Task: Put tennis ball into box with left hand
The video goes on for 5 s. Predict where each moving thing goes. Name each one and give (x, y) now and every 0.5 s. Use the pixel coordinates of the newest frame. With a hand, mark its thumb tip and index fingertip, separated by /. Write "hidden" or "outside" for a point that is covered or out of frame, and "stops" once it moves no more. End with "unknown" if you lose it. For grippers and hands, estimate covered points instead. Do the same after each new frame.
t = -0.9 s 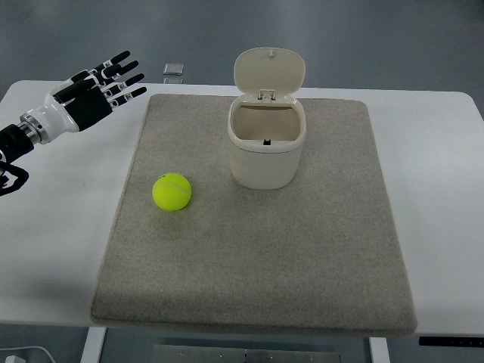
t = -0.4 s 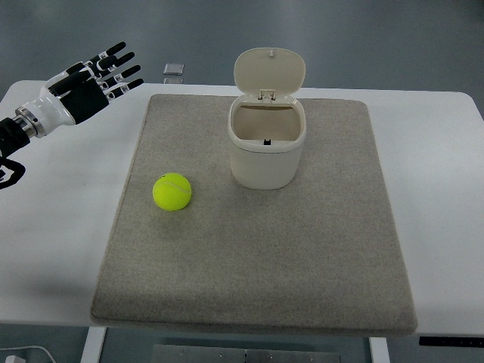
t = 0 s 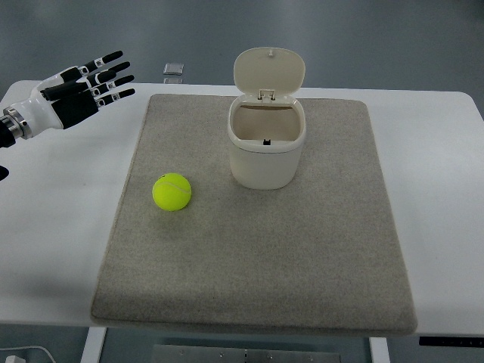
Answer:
yellow tennis ball: (172, 192) (172, 192) (172, 192) (172, 192) (172, 192) (172, 192) (172, 192) (168, 194) (168, 195) (169, 171) (190, 138)
black and white robot hand: (116, 73)/(123, 53) (119, 109)/(125, 65) (134, 153)/(160, 93) (132, 188)/(172, 134) (136, 209)/(185, 160) (145, 213)/(195, 172) (148, 215)/(194, 181) (152, 214)/(193, 187) (159, 215)/(193, 192) (162, 190)/(195, 167) (180, 155)/(217, 134)

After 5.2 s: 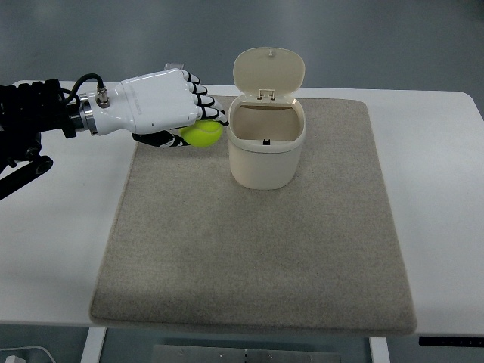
yellow tennis ball: (201, 127) (225, 119) (248, 111) (264, 117) (275, 131) (279, 139) stops
black and white robot hand: (190, 144)/(228, 124) (213, 135)/(252, 117) (236, 126)/(276, 110) (250, 132)/(291, 116) (248, 129)/(293, 114) (211, 136)/(261, 117) (158, 154)/(195, 89) (114, 98)/(122, 34) (94, 71)/(100, 35) (99, 73)/(110, 52) (106, 67)/(119, 48)

